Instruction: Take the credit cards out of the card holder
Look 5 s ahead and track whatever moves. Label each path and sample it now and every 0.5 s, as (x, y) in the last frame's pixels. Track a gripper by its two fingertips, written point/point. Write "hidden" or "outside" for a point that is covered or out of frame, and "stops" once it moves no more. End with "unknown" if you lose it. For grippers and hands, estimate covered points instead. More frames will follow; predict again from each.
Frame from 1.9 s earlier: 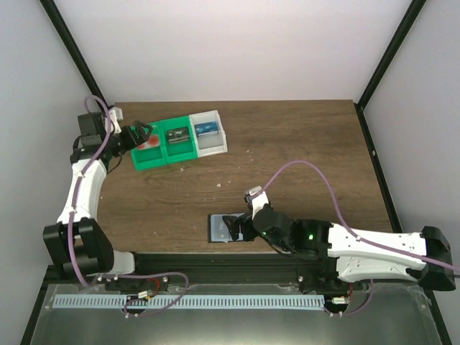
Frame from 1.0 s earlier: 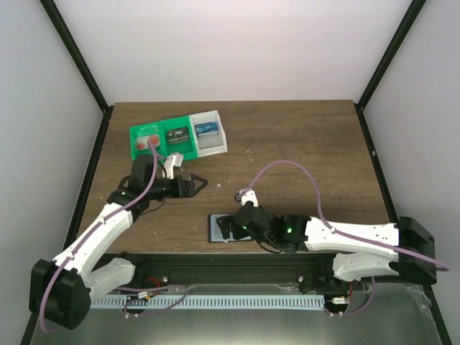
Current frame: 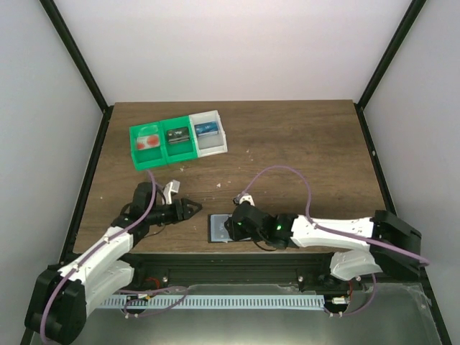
robot's left gripper: (194, 209)/(202, 206) (196, 216)/(203, 212) (199, 217)/(204, 214) (208, 224)/(216, 220) (212, 221)/(219, 216) (216, 224)/(224, 218) (216, 223)/(224, 217) (215, 222)/(224, 216) (216, 225)/(225, 218) (216, 221)/(225, 215) (216, 225)/(226, 218)
robot's right gripper: (226, 223)/(235, 221) (223, 229)/(229, 227) (228, 229)/(231, 229) (233, 230)/(233, 230) stops

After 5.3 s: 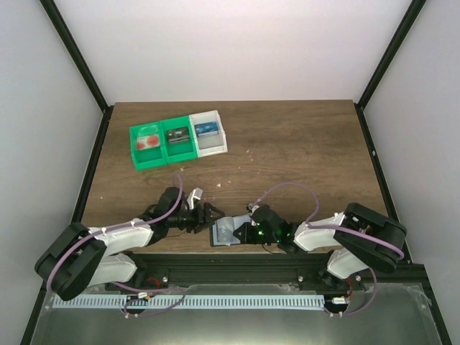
robot's left gripper: (216, 221)/(225, 214) (218, 226)/(227, 219) (223, 225)/(231, 220) (228, 223)/(235, 219) (241, 225)/(247, 221) (238, 221)/(246, 217) (217, 223)/(225, 218) (214, 230)/(219, 228) (219, 229)/(219, 229) stops
robot's right gripper: (235, 232)/(235, 232) (235, 232)/(235, 232) (234, 233)/(234, 233) (235, 231)/(238, 231) (249, 222)/(255, 222) (250, 224)/(256, 224) (238, 223)/(244, 223) (230, 228)/(234, 228) (228, 227)/(232, 227) (230, 228)/(234, 229) (230, 227)/(230, 227)

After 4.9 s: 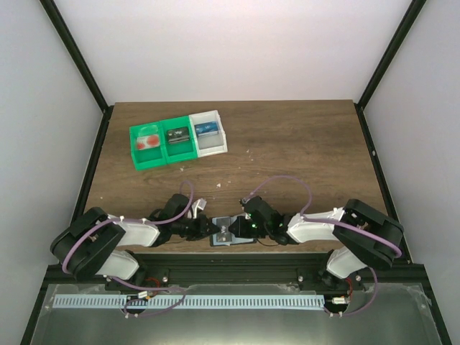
black VIP card: (224, 230) (225, 229) (226, 229) (227, 229) (228, 229) (228, 229) (231, 228) (237, 226) (240, 217) (229, 200) (225, 200)
robot's left gripper: (219, 230)/(220, 229) (219, 230)/(220, 229) (220, 230)/(221, 229) (220, 230)/(221, 229) (220, 229)/(221, 229) (220, 229)/(221, 229) (220, 229)/(221, 229) (220, 229)/(221, 229) (217, 219)/(224, 215) (219, 208)/(222, 203) (219, 203)/(219, 203)
robot's right gripper: (230, 228)/(230, 228) (231, 227)/(232, 227) (232, 227)/(232, 227) (233, 227)/(233, 227) (234, 228)/(234, 228) (234, 229)/(234, 229) (237, 228)/(237, 228) (245, 226)/(245, 226) (246, 217)/(246, 217) (233, 202)/(233, 202) (229, 205)/(231, 206)

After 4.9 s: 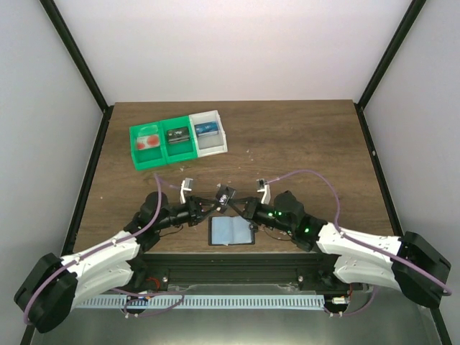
black VIP card: (224, 198) (226, 211) (227, 222) (225, 226) (226, 217) (224, 200) (224, 198) (221, 192) (198, 166) (177, 141) (175, 132)
robot's left gripper: (220, 204)/(220, 203) (219, 209)/(219, 209) (220, 226)/(220, 226) (219, 229)/(220, 229) (215, 216)/(217, 215) (217, 209)/(218, 207) (217, 205)/(217, 205) (214, 200)/(214, 200) (189, 171)/(189, 171) (173, 144)/(173, 144) (171, 135)/(171, 135)
robot's right gripper: (229, 203)/(230, 203) (238, 204)/(244, 203) (233, 212)/(240, 209) (234, 219)/(234, 219) (236, 210)/(236, 210) (236, 196)/(236, 196) (237, 195)/(237, 196) (240, 199)/(246, 204) (246, 207)/(256, 209) (248, 210)/(260, 210) (248, 208)/(261, 208)

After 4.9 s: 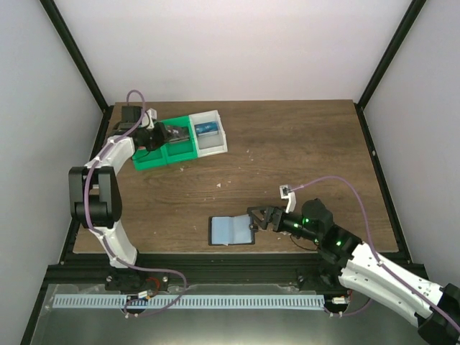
robot's left gripper: (171, 134)/(171, 134) (174, 134)/(174, 134) (174, 131)/(174, 131) (175, 130)/(175, 130) (173, 131)/(175, 129) (170, 124)/(174, 121) (169, 126)/(173, 123) (169, 125)/(169, 125) (167, 127)/(171, 124) (163, 126)/(170, 121) (158, 125)/(176, 115)
robot's right gripper: (248, 209)/(260, 209) (247, 209)/(260, 209) (246, 207)/(260, 208) (247, 205)/(261, 207) (249, 204)/(264, 206) (251, 204)/(266, 206) (254, 204)/(268, 206) (256, 203)/(270, 206) (261, 203)/(275, 206) (260, 203)/(275, 207) (257, 201)/(275, 204)

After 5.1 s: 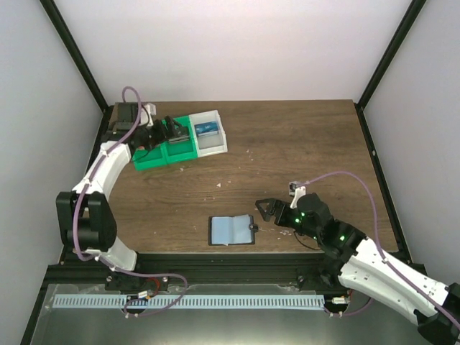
black card holder with blue sleeves: (231, 230) (231, 230) (231, 230) (231, 230) (231, 231) (232, 232) (231, 233) (228, 230) (223, 216) stops
robot's left gripper: (162, 136)/(181, 125) (187, 175)/(201, 169) (197, 200)/(206, 195) (198, 205)/(205, 199) (210, 219)/(217, 213) (213, 225)/(221, 220) (217, 226)/(223, 222) (225, 218)/(225, 218) (216, 199)/(221, 197) (205, 206)/(213, 203) (209, 208)/(214, 206)
robot's right gripper: (256, 202)/(275, 206) (246, 212)/(260, 216) (226, 217)/(233, 218) (223, 227)/(231, 227) (232, 230)/(232, 230) (232, 231)/(232, 231) (232, 231)/(232, 231) (229, 229)/(229, 229) (223, 215)/(224, 215) (226, 220)/(227, 220) (226, 219)/(227, 219)

